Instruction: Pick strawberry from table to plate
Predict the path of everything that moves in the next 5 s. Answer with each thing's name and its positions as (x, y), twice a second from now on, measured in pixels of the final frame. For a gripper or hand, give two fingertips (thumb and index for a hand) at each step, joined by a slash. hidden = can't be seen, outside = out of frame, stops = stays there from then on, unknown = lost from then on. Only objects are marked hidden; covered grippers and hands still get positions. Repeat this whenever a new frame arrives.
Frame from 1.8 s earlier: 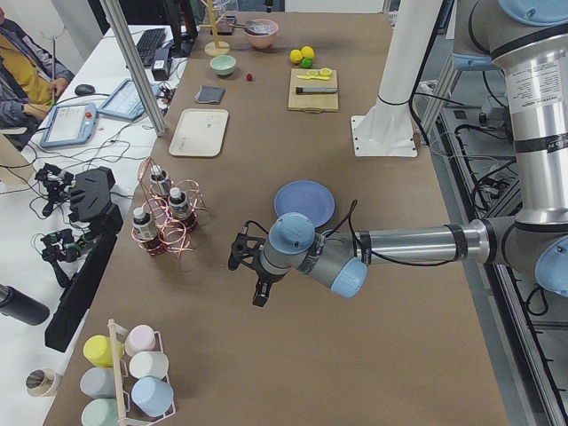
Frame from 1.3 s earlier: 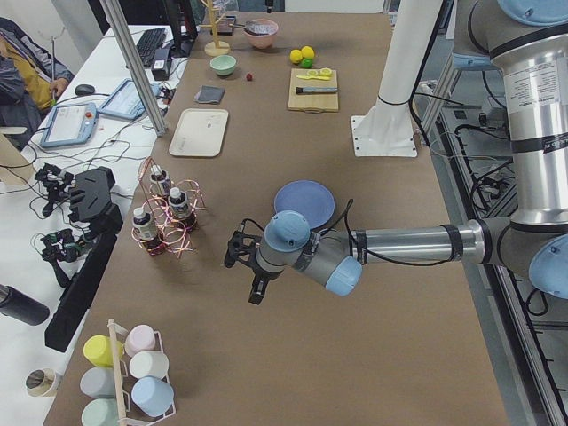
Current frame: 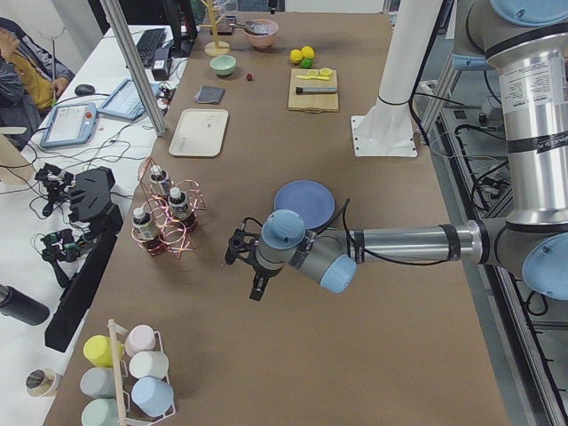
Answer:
blue plate: (304, 204) (304, 204) (304, 204) (304, 204) (300, 192) (295, 179) (291, 167) (283, 136) (283, 127) stops
left gripper: (251, 298)/(259, 300) (260, 268)/(267, 269) (270, 239)/(276, 239) (288, 233)/(294, 234) (289, 219)/(294, 220) (288, 205)/(293, 206) (287, 191)/(292, 192) (284, 155)/(289, 156) (286, 144)/(292, 145) (290, 142)/(296, 143) (291, 144)/(297, 145)
right gripper: (267, 12)/(271, 12) (269, 14)/(273, 14) (272, 17)/(275, 17) (272, 21)/(276, 21) (272, 22)/(276, 22) (272, 22)/(276, 22) (272, 22)/(276, 22) (262, 36)/(265, 36) (255, 54)/(257, 53) (250, 71)/(251, 70) (250, 76)/(251, 73)
human hand on the left: (16, 43)/(13, 34) (34, 73)/(35, 70) (51, 101)/(55, 104) stops

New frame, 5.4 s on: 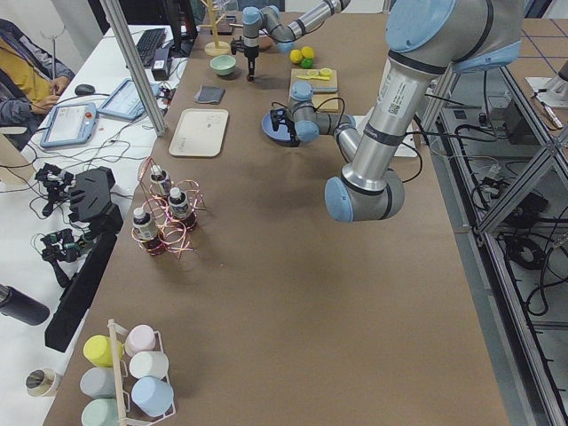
red strawberry: (249, 77) hidden hidden hidden (290, 123) stops
left gripper: (291, 146)/(297, 146) (278, 158)/(284, 158) (266, 170)/(271, 170) (255, 180)/(260, 181) (246, 189)/(252, 190) (242, 188)/(249, 189) (234, 217)/(242, 218) (230, 248)/(238, 249) (229, 267)/(237, 268) (231, 273)/(239, 275) (233, 279)/(241, 281)
right gripper: (250, 80)/(251, 76) (263, 90)/(265, 87) (276, 101)/(278, 98) (286, 113)/(288, 110) (290, 123)/(292, 119) (275, 100)/(277, 97) outside outside outside outside outside
human hand on the left: (54, 97)/(59, 99) (51, 102)/(56, 105) (48, 107)/(52, 111) (46, 110)/(49, 114) stops

